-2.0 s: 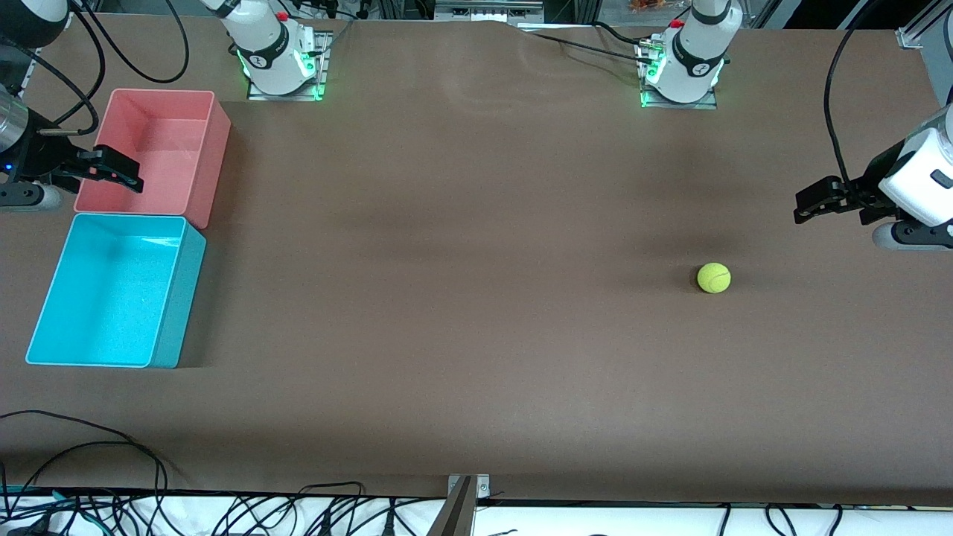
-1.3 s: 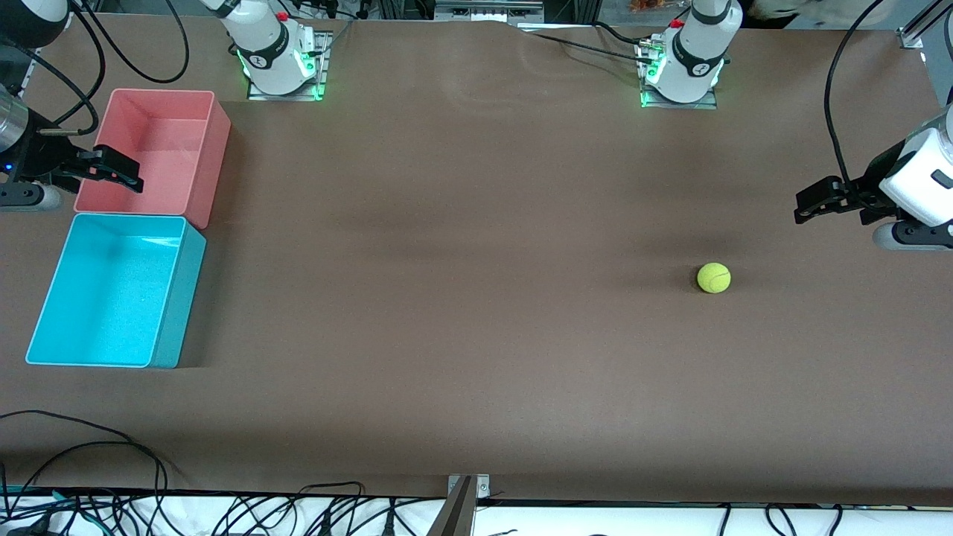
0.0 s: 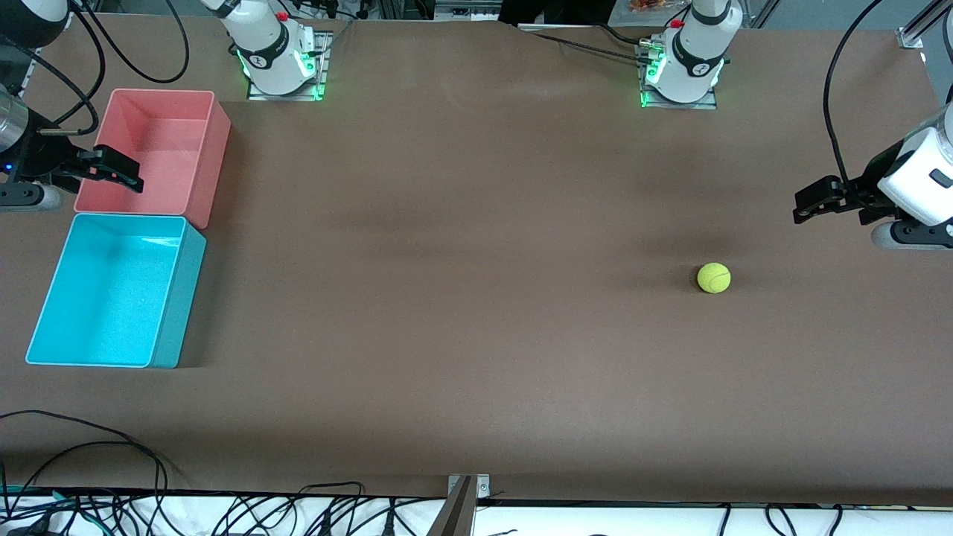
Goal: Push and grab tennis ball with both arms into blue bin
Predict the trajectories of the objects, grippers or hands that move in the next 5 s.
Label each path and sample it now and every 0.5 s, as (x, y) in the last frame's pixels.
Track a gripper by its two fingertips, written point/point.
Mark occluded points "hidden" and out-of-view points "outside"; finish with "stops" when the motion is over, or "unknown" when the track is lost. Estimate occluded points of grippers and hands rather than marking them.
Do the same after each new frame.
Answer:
robot's left gripper: (798, 216)/(859, 218) (799, 217)/(859, 218) (816, 220)/(833, 220) (825, 220)/(825, 220) (845, 232)/(845, 232) (818, 260)/(818, 259) (783, 267)/(783, 266) (757, 264)/(756, 264) (746, 273)/(746, 272) (741, 274)/(740, 274) (768, 271)/(768, 271)

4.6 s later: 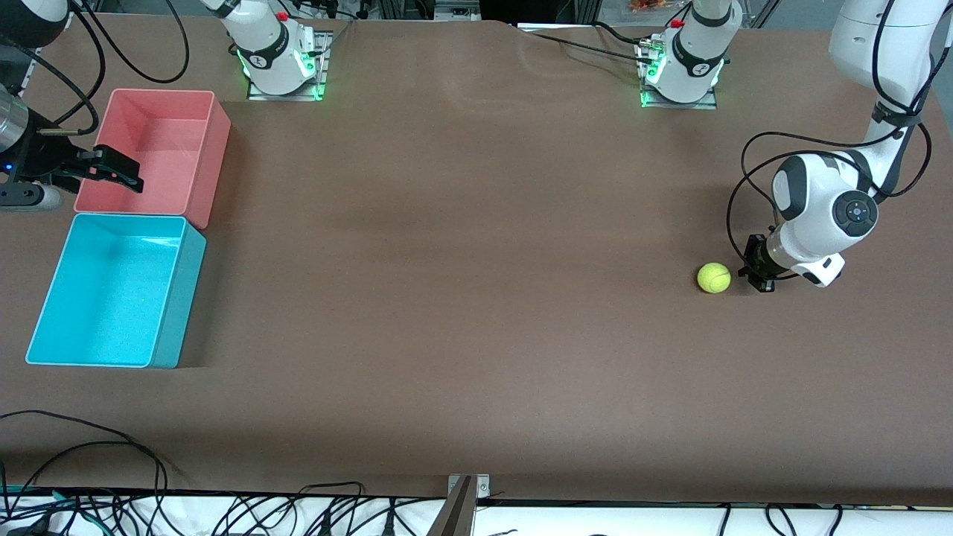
yellow tennis ball: (713, 277) (713, 277) (713, 277) (620, 296) (505, 312) (396, 322) (304, 329) (224, 334) (200, 343) (203, 350) (209, 356)
robot's left gripper: (740, 274)/(740, 274) (780, 270)/(780, 270) (769, 273)/(769, 273) (680, 268)/(680, 267) (705, 274)/(705, 274) (751, 280)/(751, 280) (795, 284)/(808, 275) (812, 283)/(860, 263) (826, 265)/(884, 256) (824, 255)/(883, 255) (842, 250)/(904, 254)
robot's right gripper: (80, 187)/(138, 187) (80, 187)/(138, 187) (80, 187)/(138, 187) (79, 187)/(138, 187) (80, 187)/(138, 187) (88, 192)/(146, 191) (125, 228)/(176, 226) (166, 276)/(211, 270) (172, 306)/(217, 298) (177, 333)/(222, 322) (186, 356)/(231, 345)

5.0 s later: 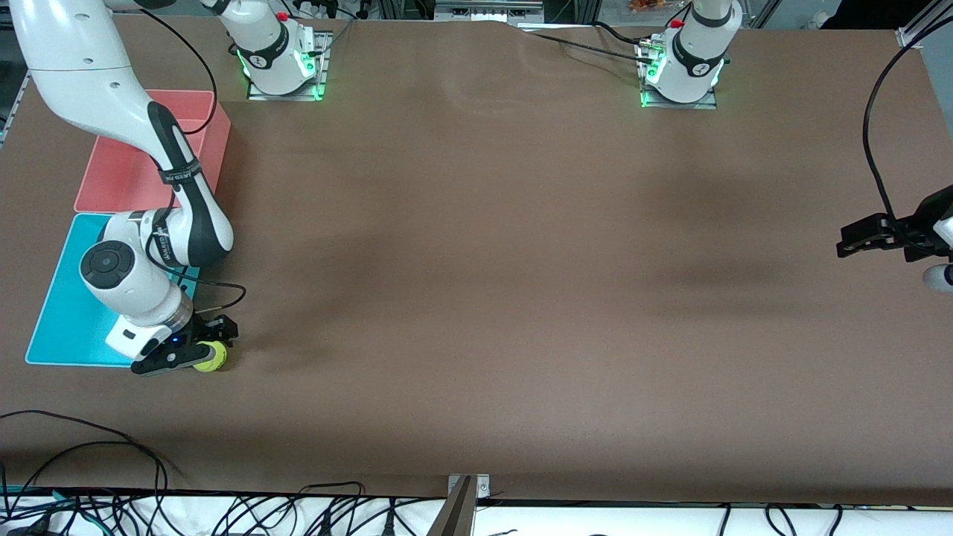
yellow tennis ball: (209, 356) (209, 357) (209, 357) (186, 331) (156, 286) (150, 272) (143, 258) (156, 262) stops
robot's left gripper: (842, 250)/(904, 254) (842, 250)/(904, 254) (817, 245)/(879, 253) (824, 239)/(887, 246) (824, 239)/(887, 246) (809, 229)/(872, 237) (799, 207)/(861, 216) stops
robot's right gripper: (186, 356)/(231, 345) (191, 362)/(234, 352) (195, 365)/(226, 357) (172, 336)/(204, 329) (139, 288)/(171, 280) (115, 260)/(143, 253) (137, 260)/(163, 254) (125, 267)/(162, 258) (107, 276)/(147, 265) (88, 271)/(134, 257) (71, 242)/(120, 226)

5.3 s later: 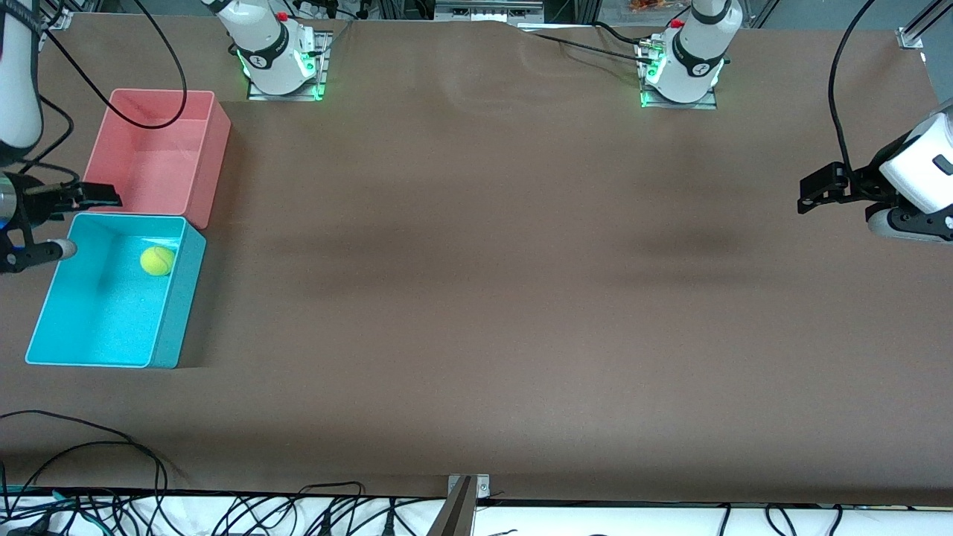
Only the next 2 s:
robot's right gripper: (65, 212)/(118, 200) (84, 195)/(140, 186) (101, 179)/(157, 178) (97, 175)/(152, 175) (94, 189)/(150, 188)

